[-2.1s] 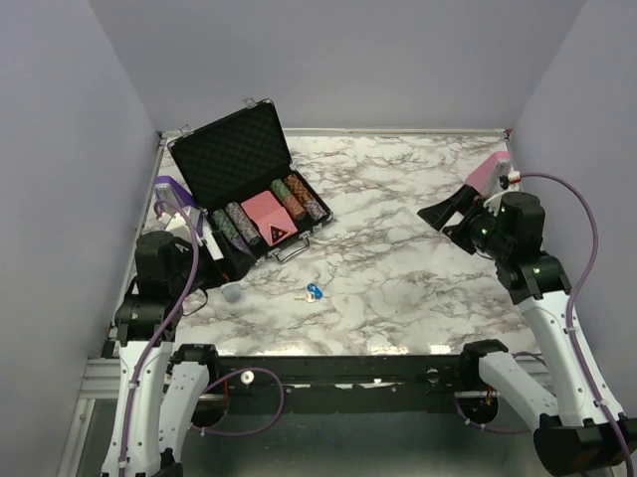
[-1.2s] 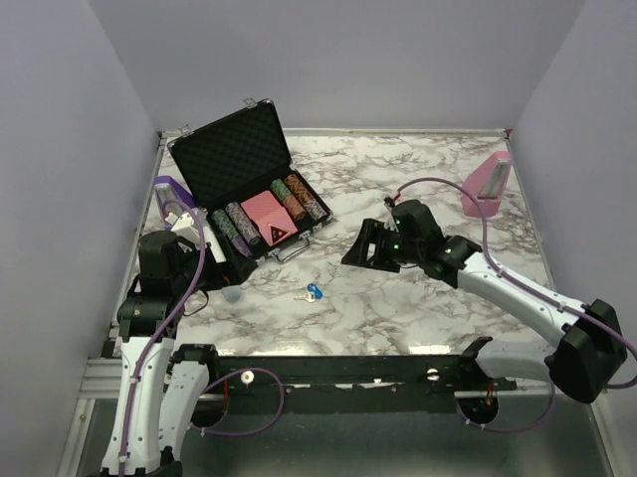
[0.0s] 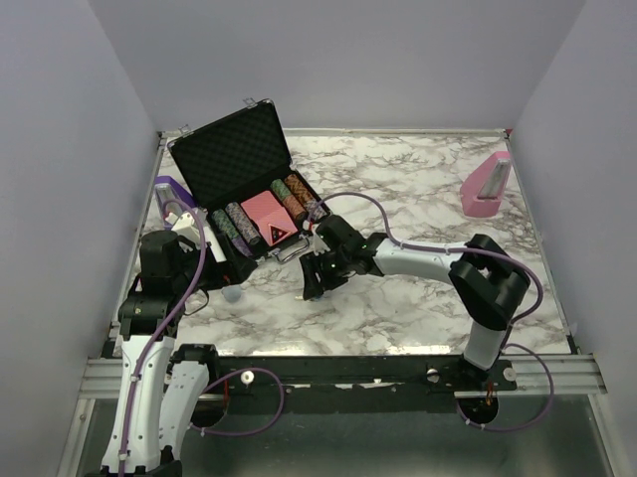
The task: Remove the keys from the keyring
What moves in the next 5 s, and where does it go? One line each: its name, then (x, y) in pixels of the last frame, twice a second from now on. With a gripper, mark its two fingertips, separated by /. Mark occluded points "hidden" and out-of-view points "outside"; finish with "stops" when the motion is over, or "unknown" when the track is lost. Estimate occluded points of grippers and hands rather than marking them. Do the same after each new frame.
keyring with keys and blue tag: (311, 293) (310, 295) (310, 299) (309, 299) (308, 284) (304, 280) (306, 286) (307, 286) (308, 288) (316, 298) (322, 294)
robot's left gripper: (229, 267)/(256, 262) (228, 267)/(255, 262) (228, 267)/(255, 261) (227, 267)/(255, 261) (227, 267)/(255, 262) (229, 266)/(256, 261) (273, 279)/(299, 280) (286, 280)/(310, 281) (302, 287)/(323, 288) (316, 296)/(330, 299) (321, 299)/(327, 300)
robot's right gripper: (304, 298)/(319, 290) (300, 299)/(314, 292) (299, 300)/(310, 294) (303, 306)/(310, 301) (296, 308)/(310, 297) (296, 299)/(313, 289) (328, 297)/(351, 304) (345, 286)/(363, 301) (352, 286)/(370, 301) (354, 289)/(372, 304) (354, 293)/(372, 307)

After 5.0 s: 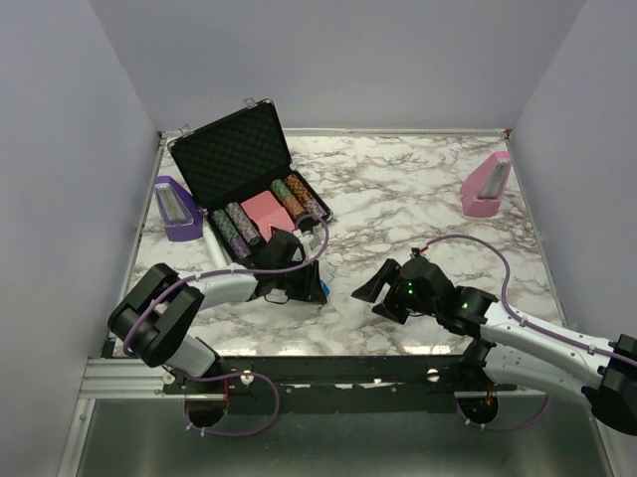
keyring with keys and blue tag: (322, 294) (327, 296) (327, 296) (332, 293) (332, 295) (329, 305) (329, 305) (332, 309) (336, 305) (338, 300) (337, 298)
robot's left gripper: (320, 299)/(327, 300) (325, 304)/(325, 304) (325, 300)/(325, 300) (328, 289)/(328, 289) (327, 286)/(327, 286) (324, 297)/(324, 297) (324, 296)/(324, 296) (325, 296)/(325, 296) (319, 278)/(330, 289) (324, 270)/(329, 280) (338, 278)/(340, 281)
robot's right gripper: (354, 293)/(373, 307) (353, 292)/(371, 306) (346, 299)/(361, 312) (339, 287)/(353, 292) (341, 280)/(352, 270) (330, 295)/(335, 283) (330, 303)/(332, 294) (329, 299)/(329, 299) (334, 296)/(334, 296) (335, 287)/(335, 287) (335, 286)/(335, 286)

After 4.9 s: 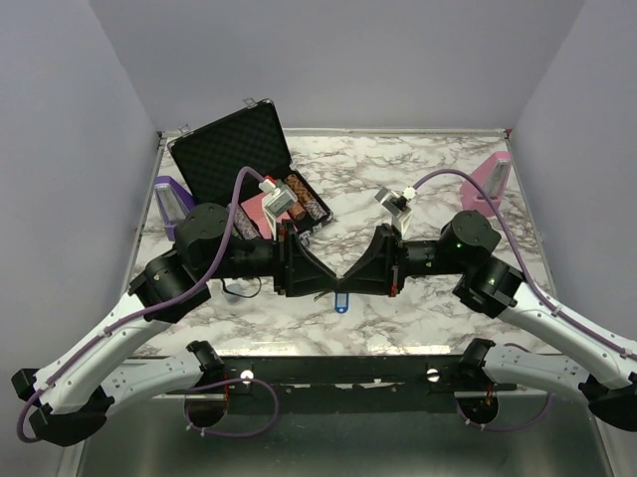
robot's left gripper: (337, 277)/(340, 284) (340, 279)/(341, 280) (341, 276)/(341, 276) (340, 267)/(340, 267) (342, 271)/(344, 273) (346, 270)/(346, 270) (345, 273)/(345, 274) (342, 275)/(343, 276) (345, 277)/(345, 277) (342, 272)/(342, 272) (342, 272)/(342, 272)
robot's right gripper: (335, 286)/(335, 286) (336, 287)/(336, 287) (338, 285)/(338, 285) (341, 289)/(341, 289) (339, 285)/(339, 285) (338, 285)/(338, 285) (338, 286)/(338, 286) (339, 284)/(339, 284) (344, 292)/(337, 282) (350, 295)/(338, 278) (343, 285)/(340, 280)

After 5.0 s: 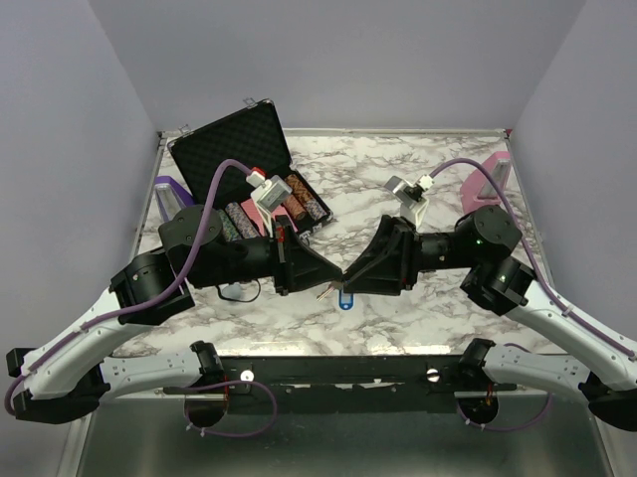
keyring with keys and blue tag: (339, 293) (340, 293) (340, 293) (338, 288) (335, 280) (334, 281) (336, 283) (336, 283) (336, 283) (335, 280) (330, 279)
robot's left gripper: (342, 272)/(342, 272) (341, 272)/(341, 272) (338, 273)/(341, 276) (342, 275)/(342, 275) (336, 266)/(336, 266) (336, 265)/(336, 265) (336, 264)/(336, 264) (333, 261)/(339, 268) (341, 263)/(342, 265) (346, 265)/(346, 265) (336, 266)/(336, 266)
robot's right gripper: (344, 286)/(340, 279) (339, 280)/(339, 280) (340, 279)/(340, 279) (344, 286)/(336, 272) (343, 286)/(336, 272) (338, 279)/(335, 273) (336, 275)/(335, 274) (335, 275)/(335, 275) (335, 275)/(335, 275) (343, 287)/(332, 265) (367, 264)/(361, 241)

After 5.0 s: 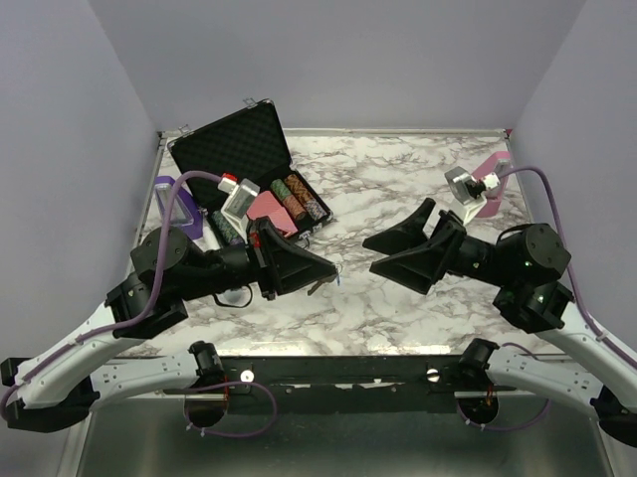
keyring with keys and blue tag: (329, 279) (333, 277) (342, 273) (351, 267) (351, 267) (354, 273) (353, 288) (349, 294) (355, 277) (357, 272) (346, 303)
robot's left gripper: (336, 268)/(336, 268) (339, 262)/(339, 262) (346, 256)/(346, 256) (355, 252)/(355, 252) (356, 252)/(356, 252) (364, 259)/(364, 259) (363, 275)/(363, 275) (358, 285)/(358, 285) (363, 258)/(363, 258) (365, 250)/(365, 250) (354, 299)/(354, 299)
robot's right gripper: (369, 261)/(362, 240) (363, 249)/(357, 237) (359, 248)/(353, 238) (358, 249)/(355, 244) (358, 248)/(358, 248) (362, 255)/(362, 255) (359, 272)/(359, 272) (356, 280)/(356, 280) (372, 249)/(372, 249) (374, 235)/(374, 231) (379, 267)/(376, 246)

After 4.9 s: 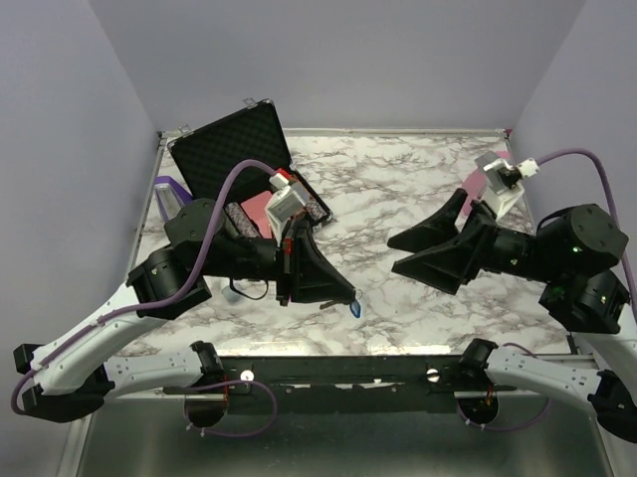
keyring with keys and blue tag: (347, 306) (339, 291) (333, 292) (330, 286) (335, 275) (338, 271) (341, 269) (344, 270) (349, 269) (355, 260) (363, 250)
robot's left gripper: (355, 292)/(355, 292) (348, 285)/(348, 285) (343, 280)/(343, 280) (338, 278)/(338, 278) (344, 267)/(344, 267) (346, 262)/(346, 262) (348, 259)/(348, 259) (351, 262)/(351, 262) (363, 255)/(363, 255) (368, 244)/(368, 244) (373, 230)/(373, 230)
robot's right gripper: (390, 260)/(386, 238) (358, 278)/(359, 264) (342, 276)/(345, 265) (346, 267)/(347, 250) (359, 266)/(358, 254) (354, 265)/(354, 256) (350, 262)/(350, 258) (350, 264)/(350, 264) (360, 255)/(360, 255) (363, 246)/(363, 246) (369, 233)/(369, 233)

